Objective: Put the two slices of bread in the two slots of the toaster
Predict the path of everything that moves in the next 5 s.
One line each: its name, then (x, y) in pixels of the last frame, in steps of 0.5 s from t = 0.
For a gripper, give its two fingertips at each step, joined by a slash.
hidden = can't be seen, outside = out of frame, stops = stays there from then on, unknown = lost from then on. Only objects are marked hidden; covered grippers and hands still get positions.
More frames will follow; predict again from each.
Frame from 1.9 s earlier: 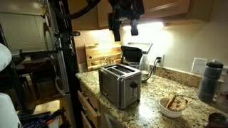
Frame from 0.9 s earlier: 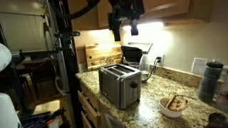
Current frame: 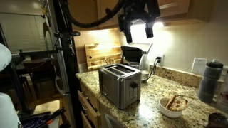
gripper: (150, 37)/(131, 42) (165, 47)/(142, 50) (185, 61)/(155, 59) (191, 62)/(159, 61) (188, 59)/(159, 59) (189, 67)/(161, 65) (195, 75)/(166, 71) (195, 83)/(168, 77) (196, 90)/(170, 84) (188, 87)/(167, 82) (184, 87)/(164, 82)

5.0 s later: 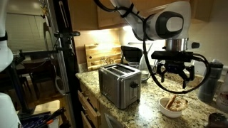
gripper: (184, 87)/(164, 82) (185, 94)/(165, 87) (185, 96)/(165, 89) (186, 99)/(166, 92) (186, 99)/(166, 92) (186, 99)/(166, 92) (185, 100)/(165, 92) (182, 100)/(163, 93) (181, 103)/(162, 95) (177, 104)/(167, 100) (175, 102)/(172, 101)

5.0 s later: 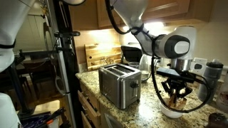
brown-crusted bread slice: (172, 102) (172, 100) (172, 99) (172, 94) (172, 93) (173, 89) (173, 85) (171, 79) (169, 73) (160, 66) (152, 59)
gripper: (175, 102)/(172, 101) (176, 101)/(173, 100) (175, 99)/(173, 98) (174, 94)/(172, 93) (175, 92)/(172, 92) (176, 89)/(174, 88) (177, 83)/(174, 82) (174, 77)/(171, 77) (172, 70)/(170, 70) (163, 62)/(161, 62) (154, 56)/(152, 56)

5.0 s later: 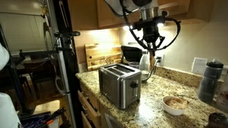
brown-crusted bread slice: (152, 59) (146, 55) (137, 52) (129, 50) (121, 53) (116, 58) (114, 63) (113, 65) (114, 65) (116, 68) (116, 74)
gripper: (154, 56)/(152, 56) (148, 52)/(145, 52) (140, 50)/(137, 50) (130, 46)/(127, 46) (121, 51)/(119, 51) (116, 55)/(114, 54) (115, 60)/(113, 60) (114, 63)/(112, 62) (114, 62)/(112, 62) (117, 64)/(115, 64) (118, 67)/(116, 67)

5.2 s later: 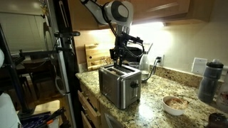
gripper: (120, 67)/(116, 67) (129, 61)/(119, 61) (141, 58)/(128, 59) (152, 59)/(136, 59) (162, 65)/(145, 65) (178, 76)/(158, 75) (194, 85)/(172, 83) (210, 91)/(185, 87) (207, 93)/(183, 88) (202, 99)/(179, 93) (196, 102)/(175, 95)

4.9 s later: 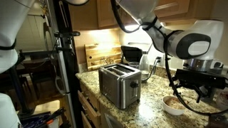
brown-crusted bread slice: (177, 103) (177, 103) (177, 103) (177, 103) (177, 103) (176, 103) (176, 103) (177, 100) (179, 92) (183, 81) (178, 74)
gripper: (197, 102)/(175, 95) (197, 103)/(175, 96) (196, 105)/(175, 98) (195, 106)/(174, 99) (192, 106)/(176, 101) (186, 105)/(180, 103) (185, 104)/(182, 104) (187, 98)/(185, 97) (187, 88)/(184, 88) (187, 77)/(185, 77) (182, 69)/(180, 68)

